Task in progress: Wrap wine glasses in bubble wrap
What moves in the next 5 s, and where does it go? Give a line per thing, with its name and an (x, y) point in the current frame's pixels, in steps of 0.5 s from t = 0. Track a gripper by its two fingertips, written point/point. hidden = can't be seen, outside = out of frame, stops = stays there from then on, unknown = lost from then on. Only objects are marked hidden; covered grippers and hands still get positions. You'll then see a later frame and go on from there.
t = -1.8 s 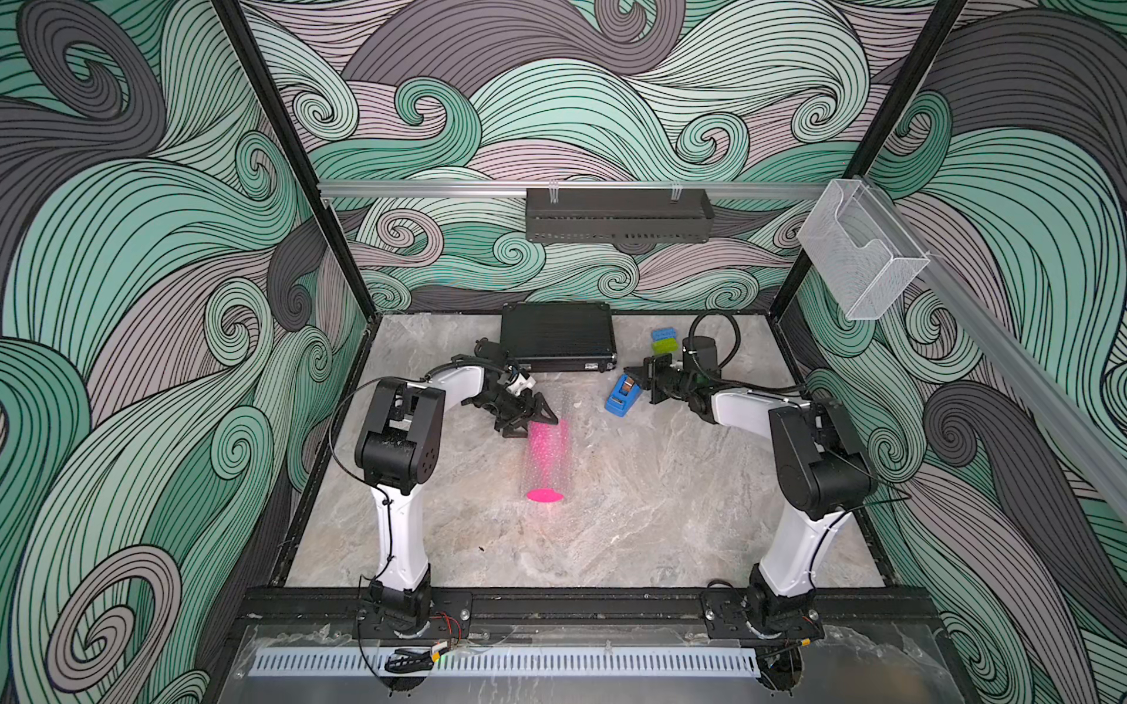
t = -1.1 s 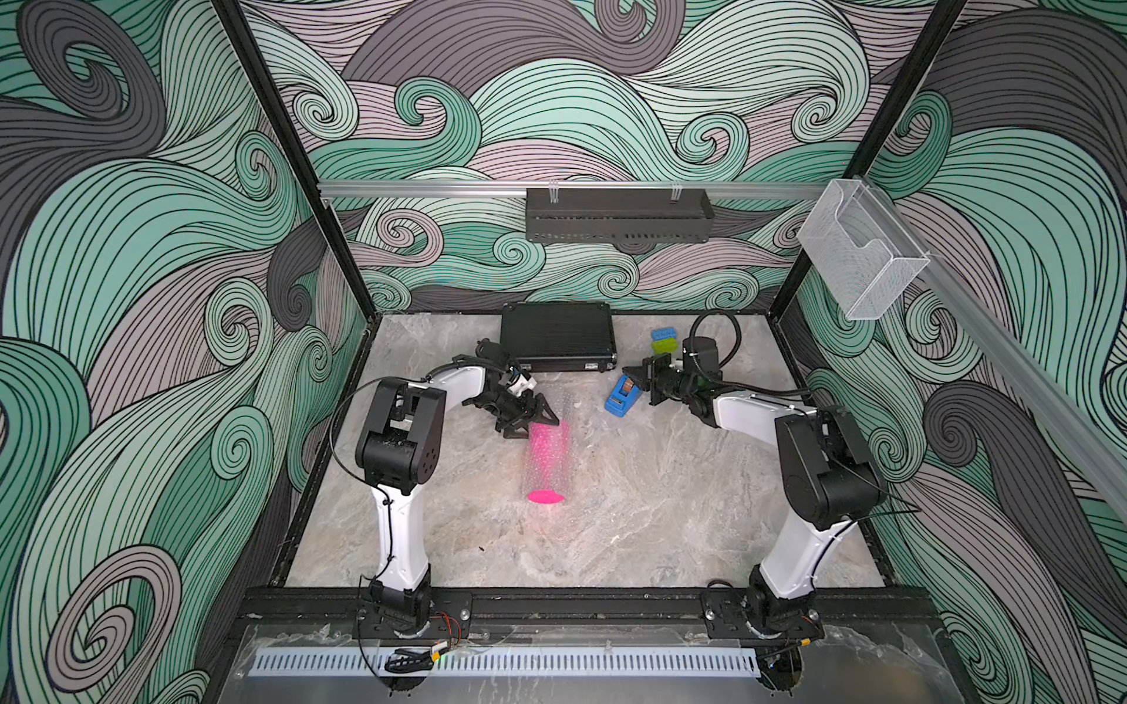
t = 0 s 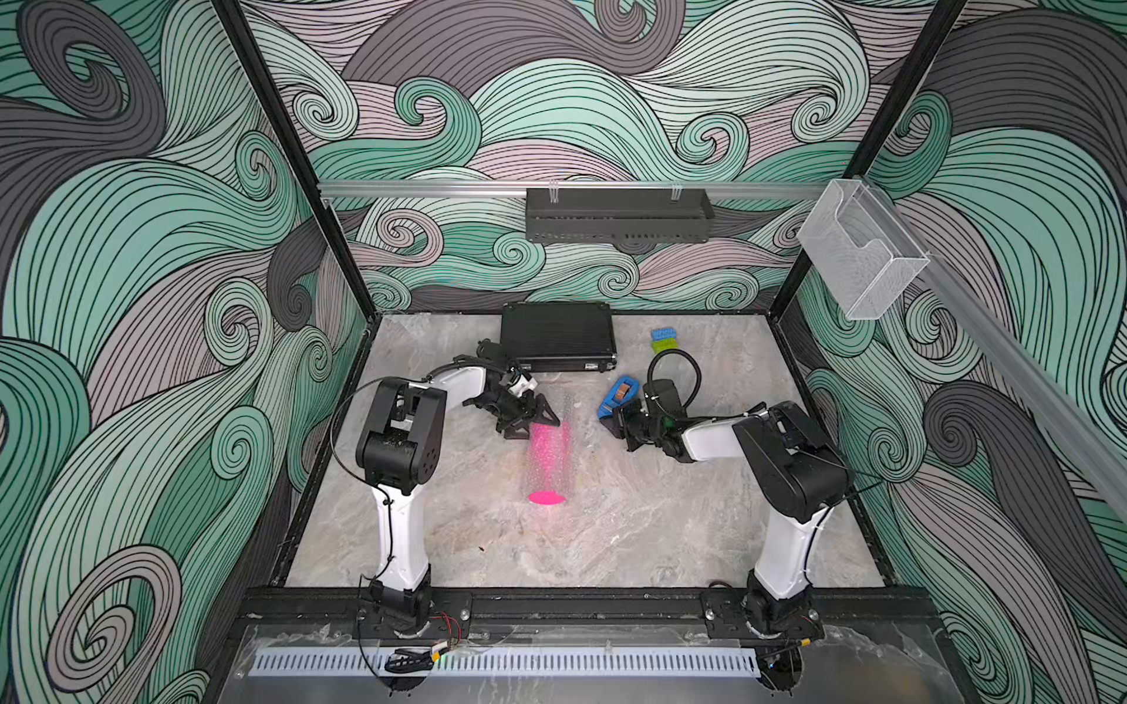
robot's right gripper: (601, 420)/(602, 421) (598, 412)/(598, 413) (598, 431)/(598, 432) (592, 422)/(592, 422) (569, 434)/(570, 435) (569, 442)/(570, 442) (565, 447)/(566, 447) (563, 442)/(571, 442) (565, 441)/(578, 442) (581, 443)/(594, 443) (563, 442)/(564, 442)

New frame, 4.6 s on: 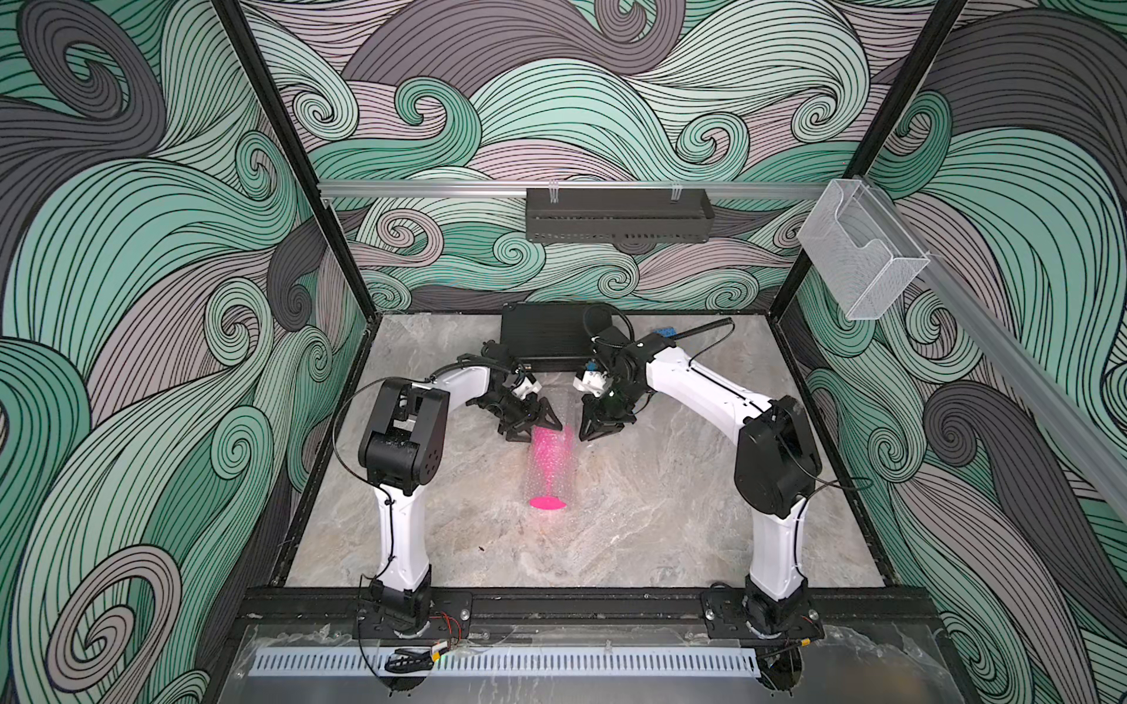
pink wine glass in bubble wrap: (549, 466) (548, 466) (548, 466) (548, 466) (548, 466) (549, 466) (548, 466) (545, 457) (540, 402) (541, 383) (542, 378)
robot's left gripper: (538, 442)/(560, 431) (538, 442)/(559, 431) (539, 442)/(560, 431) (539, 442)/(560, 432) (539, 442)/(560, 432) (540, 443)/(561, 432) (540, 443)/(561, 432) (531, 428)/(562, 416) (502, 385)/(528, 371) (500, 389)/(513, 364) (505, 384)/(517, 357)
robot's right gripper: (581, 439)/(587, 439) (563, 442)/(564, 442) (565, 447)/(566, 447) (569, 454)/(571, 454) (570, 458)/(573, 459) (561, 496)/(571, 468) (553, 503)/(553, 484) (556, 485)/(556, 483) (554, 450)/(554, 449) (551, 431)/(551, 430) (550, 431)/(550, 431)

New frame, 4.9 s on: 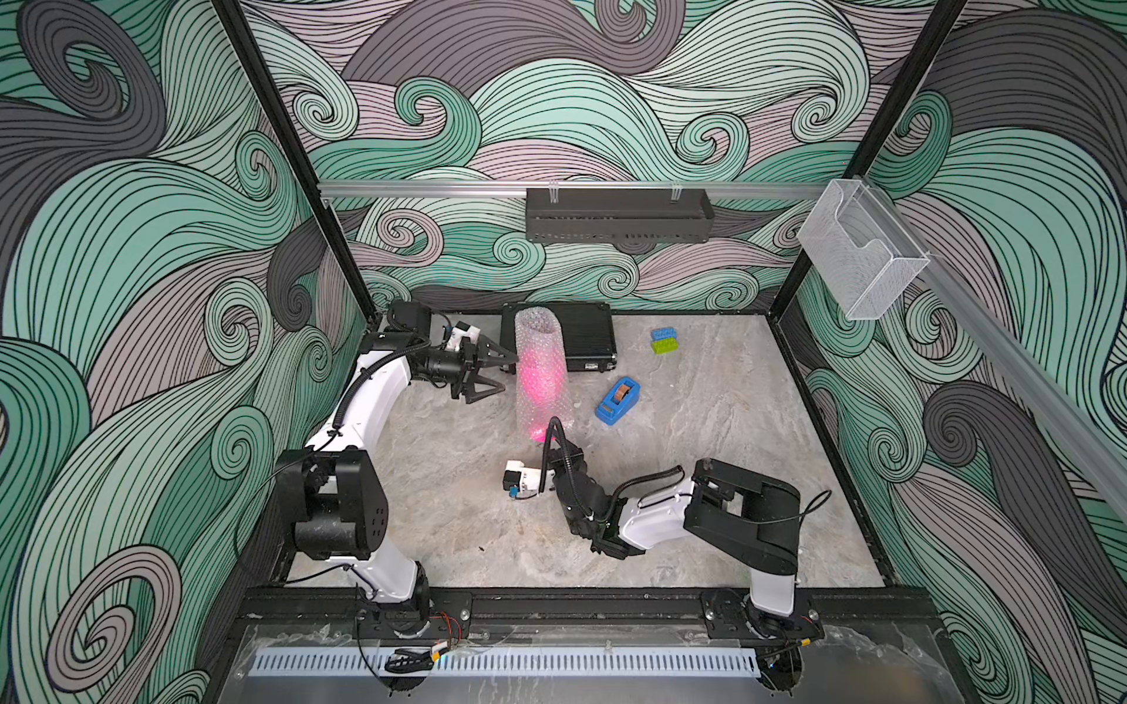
pink wine glass in bubble wrap: (542, 377) (539, 384) (536, 392) (537, 410) (536, 391) (537, 397) (543, 405) (553, 427) stops
robot's left gripper: (505, 386)/(517, 359) (513, 390)/(526, 369) (513, 395)/(517, 391) (510, 398)/(513, 396) (503, 375)/(504, 375) (507, 379)/(508, 379) (514, 383)/(516, 383) (528, 414)/(530, 414) (533, 421)/(549, 420) (530, 404)/(557, 401) (530, 416)/(553, 412)
robot's right gripper: (550, 431)/(550, 430) (548, 436)/(548, 435) (554, 438)/(554, 437) (547, 453)/(540, 439) (573, 457)/(590, 420) (532, 375)/(563, 368) (529, 393)/(556, 391) (553, 416)/(570, 415) (569, 430)/(585, 429) (573, 428)/(589, 425) (563, 427)/(580, 422)

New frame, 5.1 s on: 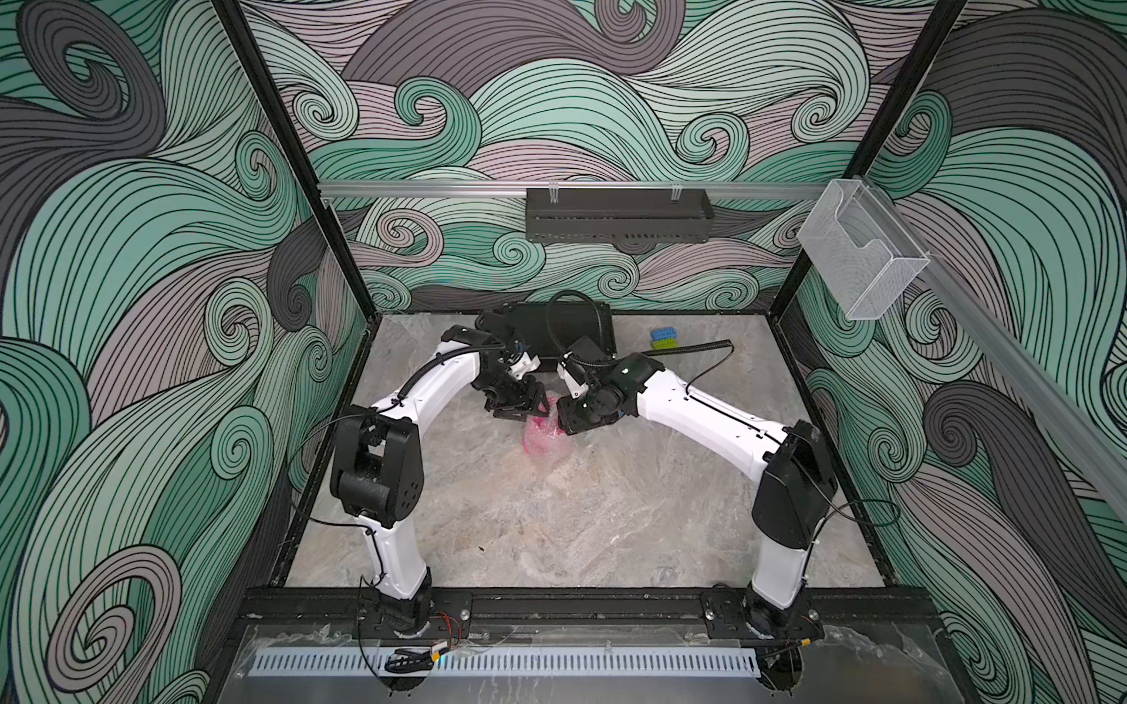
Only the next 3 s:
robot's left gripper: (528, 418)/(550, 415) (525, 420)/(544, 419) (521, 414)/(546, 412) (455, 379)/(495, 377) (436, 416)/(475, 417) (422, 412)/(461, 411) (417, 407)/(458, 404)
robot's right gripper: (560, 425)/(580, 419) (552, 394)/(575, 391) (553, 419)/(571, 417) (557, 397)/(590, 390) (678, 396)/(720, 394) (707, 410)/(749, 413) (699, 404)/(740, 406)

